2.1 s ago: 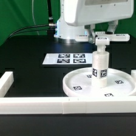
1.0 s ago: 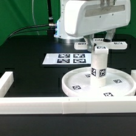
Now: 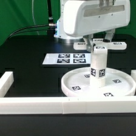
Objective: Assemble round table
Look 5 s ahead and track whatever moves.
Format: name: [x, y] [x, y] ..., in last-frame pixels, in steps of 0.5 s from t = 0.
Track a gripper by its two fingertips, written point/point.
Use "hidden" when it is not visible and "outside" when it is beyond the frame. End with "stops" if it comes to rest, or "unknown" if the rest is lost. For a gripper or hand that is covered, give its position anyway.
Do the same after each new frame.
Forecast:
gripper: [93, 50]/[105, 47] [91, 50]/[107, 48] [93, 49]/[110, 49] [94, 49]/[108, 49] [96, 48]/[106, 49] [99, 47]/[100, 49] [102, 46]/[103, 49] [104, 44]/[108, 47] [101, 41]/[119, 41] [98, 35]/[119, 32] [99, 37]/[124, 33]

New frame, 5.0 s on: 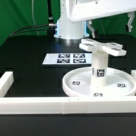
white cross-shaped table base: [102, 48] [102, 48] [102, 48] [102, 48] [102, 48] [102, 48] [102, 48] [100, 47] [99, 48] [99, 48] [101, 48]
gripper: [99, 37]/[124, 33] [101, 39]/[126, 34] [102, 42]/[120, 36] [103, 45]/[113, 38] [103, 46]/[106, 40] [101, 48]/[101, 41] [101, 54]/[100, 46] [100, 53]/[100, 47] [95, 53]/[102, 48] [91, 51]/[106, 48] [92, 51]/[109, 49]

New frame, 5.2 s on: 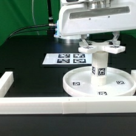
gripper: [92, 51]/[109, 49] [93, 50]/[108, 50] [95, 49]/[106, 51] [96, 48]/[107, 51] [99, 37]/[113, 39] [97, 38]/[122, 37] [99, 39]/[125, 37] [101, 41]/[122, 37] [103, 42]/[119, 37] [106, 43]/[113, 38] [104, 44]/[106, 38]

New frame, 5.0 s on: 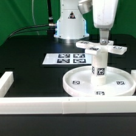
gripper: [104, 44]/[106, 38] [110, 44]/[99, 39] [109, 45]/[95, 39] [107, 48]/[94, 42] [105, 50]/[94, 44] [99, 47]/[97, 46] [97, 47]/[97, 47] [100, 44]/[99, 42] [101, 46]/[96, 39] [93, 46]/[99, 40] [94, 50]/[100, 43]

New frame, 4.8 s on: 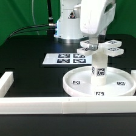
gripper: [94, 49]/[100, 42] [94, 51]/[100, 44] [94, 50]/[100, 44] [100, 49]/[103, 43] [94, 49]/[100, 43] [92, 50]/[99, 44] [93, 50]/[99, 44] [96, 49]/[100, 45] [92, 47]/[93, 47] [91, 47]/[91, 47] [91, 49]/[95, 44]

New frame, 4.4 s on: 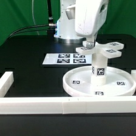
gripper: [91, 47]/[91, 47] [91, 48]/[94, 45] [91, 50]/[96, 44] [91, 50]/[96, 44] [97, 47]/[100, 42] [99, 48]/[101, 43] [103, 50]/[103, 44] [99, 48]/[103, 42] [99, 48]/[103, 43] [95, 51]/[103, 45] [97, 51]/[104, 45]

